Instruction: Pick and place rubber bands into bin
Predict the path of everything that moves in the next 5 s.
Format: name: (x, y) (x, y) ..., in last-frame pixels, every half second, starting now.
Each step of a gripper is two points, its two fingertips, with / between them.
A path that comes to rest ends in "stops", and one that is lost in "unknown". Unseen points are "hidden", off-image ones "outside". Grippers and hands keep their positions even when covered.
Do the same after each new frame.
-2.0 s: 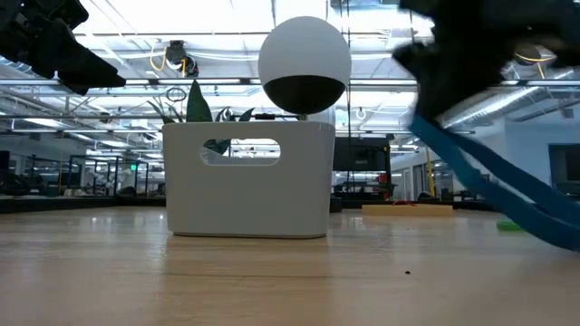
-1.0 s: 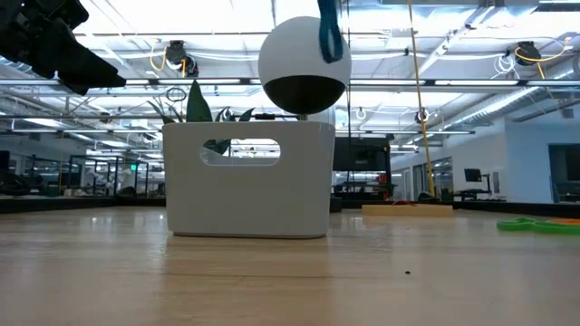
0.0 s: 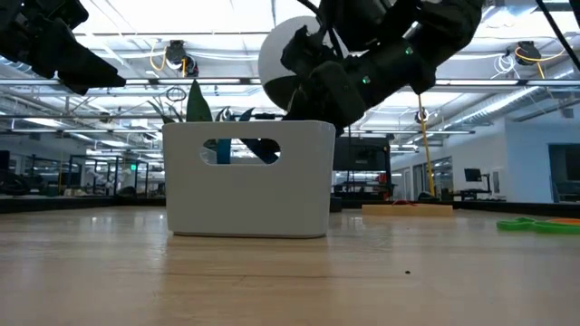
green rubber band: (523, 224) (523, 224) (523, 224) (523, 224) (523, 224) (523, 224) (523, 224) (511, 218) (495, 211) (480, 203) (407, 99)
robot's right gripper: (260, 150)/(260, 150) (257, 144)/(257, 144) (256, 138)/(257, 140) (277, 99)/(276, 107) (317, 56)/(314, 68) (370, 20)/(360, 38) (461, 126)/(441, 128) (497, 198)/(474, 195) (502, 229)/(486, 225) (480, 212)/(479, 212) (372, 63)/(372, 63)

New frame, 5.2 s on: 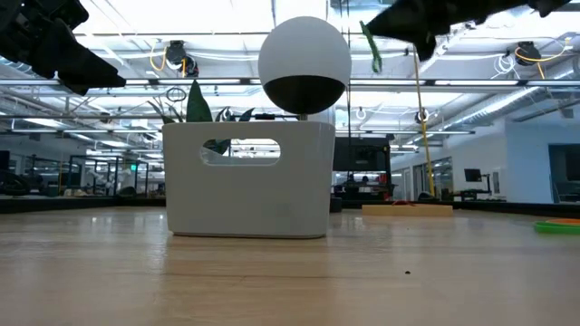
green rubber band: (372, 47) (358, 10) (322, 70) (287, 129) (273, 161) hidden hidden hidden hidden hidden hidden
robot's right gripper: (363, 27)/(363, 28) outside (299, 22)/(299, 22) (275, 113)/(275, 113) (274, 153)/(274, 153) (274, 152)/(274, 152) (279, 75)/(279, 80) (335, 20)/(333, 27) (374, 120)/(375, 120) (373, 162)/(374, 161) (374, 188)/(375, 186)

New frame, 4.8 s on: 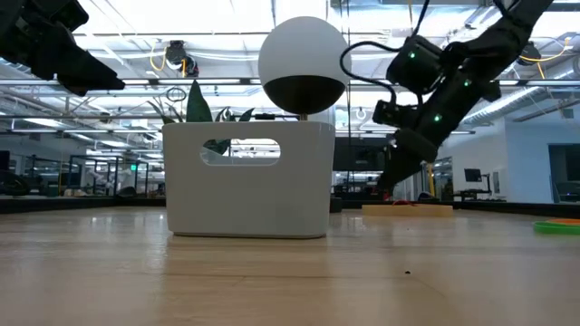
tan rubber band: (407, 210) (407, 210) (407, 210) (407, 210) (400, 196) (394, 144) (388, 55) (361, 32) (321, 90) (298, 136) (300, 153)
robot's right gripper: (376, 181)/(377, 180) (375, 194)/(377, 192) (377, 200)/(378, 198) (379, 210)/(380, 209) (379, 204)/(379, 204) (359, 105)/(359, 105) (372, 18)/(372, 18) outside (289, 49)/(289, 49) (280, 117)/(280, 117) (276, 168)/(276, 168)

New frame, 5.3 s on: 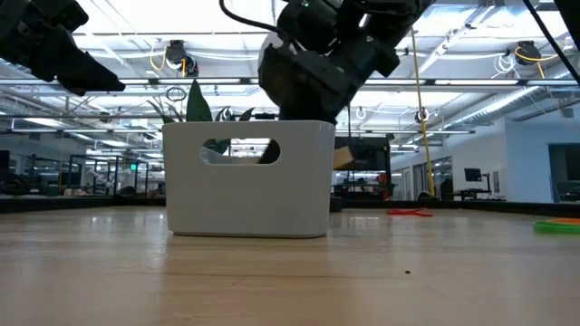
red rubber band: (409, 213) (409, 213) (409, 213) (409, 213) (409, 213) (409, 213) (409, 213) (409, 213) (409, 213) (409, 213) (397, 197)
white plastic bin: (248, 179) (264, 180) (271, 181) stops
robot's right gripper: (268, 167)/(268, 167) (272, 177)/(272, 177) (278, 186)/(278, 186) (263, 172)/(266, 175) (258, 132)/(262, 143) (287, 12)/(286, 29) (357, 104)/(358, 104) (381, 173)/(384, 172) (389, 207)/(392, 205) (394, 212)/(395, 210) (391, 203)/(391, 203)

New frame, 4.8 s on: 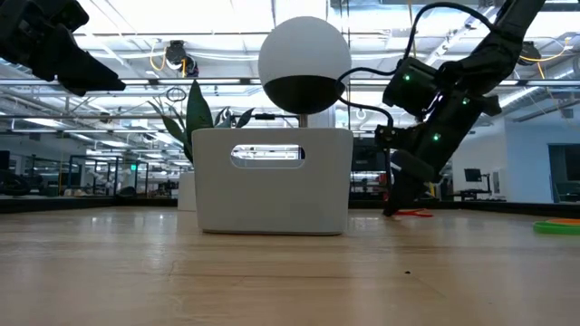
red rubber band: (409, 213) (380, 172) (364, 98) hidden (282, 113) (279, 167) (275, 170) hidden hidden hidden hidden
robot's right gripper: (395, 210)/(395, 210) (373, 148)/(373, 148) outside outside (283, 61)/(283, 61) (279, 143)/(279, 143) (281, 158)/(280, 158) (281, 157)/(280, 159) (313, 64)/(307, 71) (439, 48)/(425, 59) (526, 157)/(506, 162)

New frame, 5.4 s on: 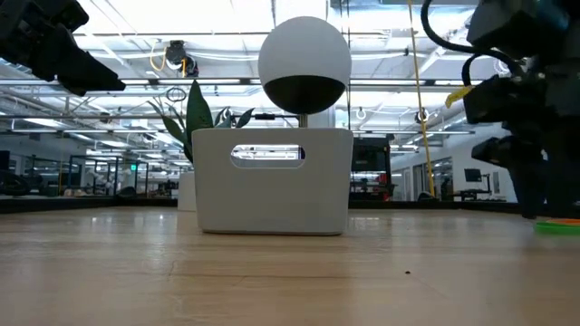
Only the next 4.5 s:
green rubber band: (559, 227) (557, 228) (556, 228) (530, 212) (464, 173) (397, 74) (343, 9) (299, 58) (277, 139) (274, 163)
robot's right gripper: (550, 204)/(527, 206) (539, 217)/(519, 217) (537, 217)/(519, 217) (527, 217)/(521, 217) (473, 186)/(473, 186) (377, 54)/(377, 54) outside (281, 33)/(281, 33) (269, 128)/(269, 128) (271, 157)/(271, 157)

